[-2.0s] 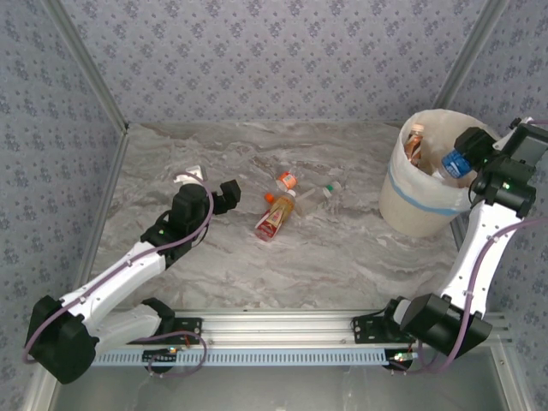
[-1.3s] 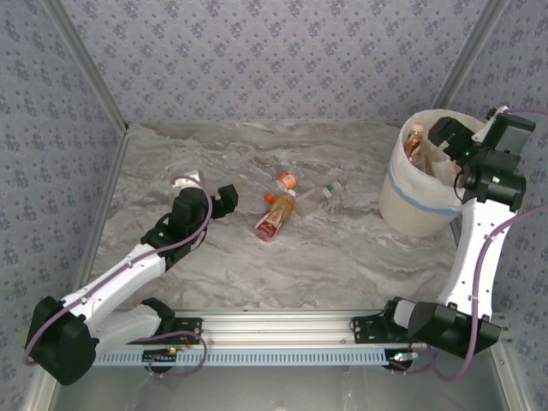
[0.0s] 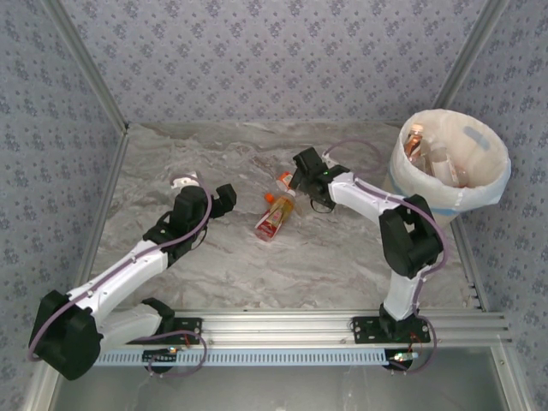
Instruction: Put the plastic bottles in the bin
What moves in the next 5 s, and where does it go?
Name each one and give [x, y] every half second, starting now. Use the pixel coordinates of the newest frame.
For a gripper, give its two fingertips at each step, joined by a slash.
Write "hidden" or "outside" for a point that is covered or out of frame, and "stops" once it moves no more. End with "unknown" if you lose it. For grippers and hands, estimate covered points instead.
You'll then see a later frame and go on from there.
clear bottle with green label: [316, 198] [316, 198] [318, 195] [321, 192] [328, 179] [352, 150] [434, 117] [466, 134] hidden [467, 175] [467, 175]
robot's left gripper: [201, 194]/[227, 183] [200, 196]/[227, 185] [201, 197]/[228, 186] [207, 199]/[233, 188] [209, 199]/[235, 188] [212, 198]/[238, 188] [213, 195]/[239, 184] [211, 194]/[237, 183] [215, 191]/[240, 180] [226, 196]/[251, 187] [258, 206]/[285, 217]
robot's right gripper: [301, 182]/[328, 195] [305, 188]/[326, 201] [308, 194]/[327, 205] [312, 197]/[326, 203] [315, 178]/[331, 182] [331, 154]/[347, 157] [432, 121]/[452, 129] [460, 144]/[484, 151] [454, 142]/[493, 146] [394, 129]/[434, 135] [365, 137]/[398, 147]

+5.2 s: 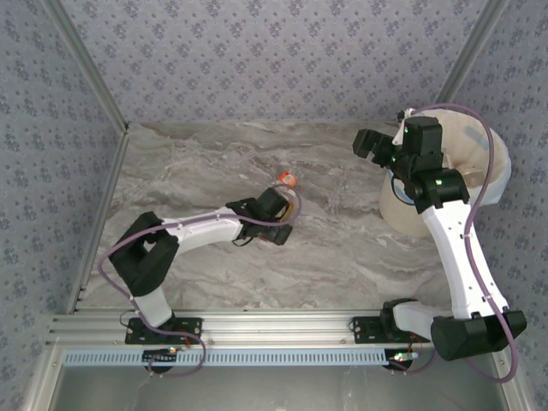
red and gold tea bottle: [277, 216] [281, 210] [287, 200] [298, 181] [302, 180] [306, 181] [357, 164] [440, 141] [457, 138] [456, 141] [455, 143]
robot's left gripper: [260, 212]/[286, 225] [262, 220]/[277, 228] [272, 206]/[286, 214] [286, 191]/[299, 200] [290, 191]/[302, 199] [290, 191]/[305, 201] [268, 176]/[292, 187] [252, 177]/[278, 183] [250, 179]/[277, 184] [251, 180]/[278, 185] [249, 183]/[276, 187]
robot's right gripper: [363, 137]/[395, 147] [359, 140]/[391, 150] [345, 146]/[373, 156] [312, 150]/[331, 161] [308, 147]/[318, 154] [314, 149]/[320, 153] [371, 135]/[378, 139] [484, 116]/[491, 124] [504, 146]/[508, 155] [504, 130]/[507, 140] [492, 122]/[511, 150]

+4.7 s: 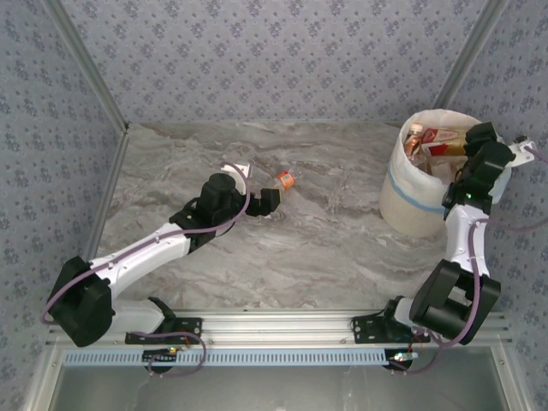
clear bottle with orange cap: [283, 182] [283, 182] [283, 182] [283, 182] [283, 182] [281, 191] [285, 202] [305, 183] hidden hidden [440, 164]
robot's left gripper: [251, 181]/[278, 185] [246, 186]/[273, 189] [222, 189]/[249, 182] [216, 200]/[242, 189] [211, 201]/[237, 189] [210, 205]/[236, 192] [208, 205]/[234, 192] [208, 205]/[234, 192] [206, 203]/[232, 190] [205, 203]/[232, 190] [201, 201]/[227, 187]
robot's right gripper: [491, 126]/[499, 144] [485, 130]/[511, 160] [368, 120]/[399, 132] [300, 159]/[327, 171] [283, 162]/[308, 172] [280, 181]/[306, 188] [282, 193]/[303, 199] [293, 183]/[310, 186] [374, 122]/[392, 128] [445, 112]/[470, 112] [423, 136]/[457, 122]

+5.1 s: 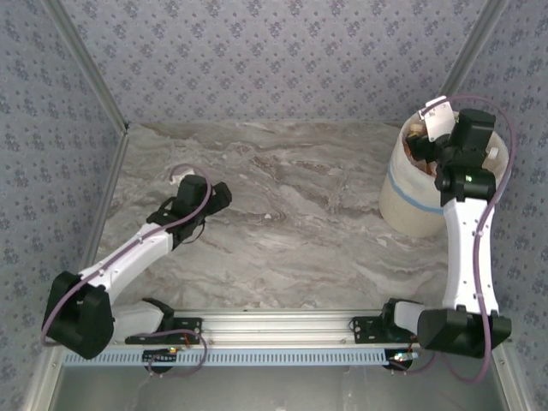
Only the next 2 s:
clear bottle with green label: hidden [468, 176] [468, 176] [475, 174] [482, 173]
red and gold tea bottle: [455, 144] [455, 144] [455, 144] [461, 142] [467, 139]
clear bottle with orange cap: [440, 164] [445, 168] [445, 168] [451, 166] [458, 164]
white lined bin: [442, 172] [442, 172] [442, 172] [448, 170] [454, 168]
robot's left gripper: [195, 198]/[222, 185] [128, 203]/[155, 182] [118, 221]/[146, 203] [148, 201]/[177, 195] [147, 197]/[177, 190]
robot's right gripper: [418, 134]/[455, 119] [352, 170]/[383, 152] [343, 204]/[370, 194] [349, 200]/[377, 194] [357, 205]/[385, 201]

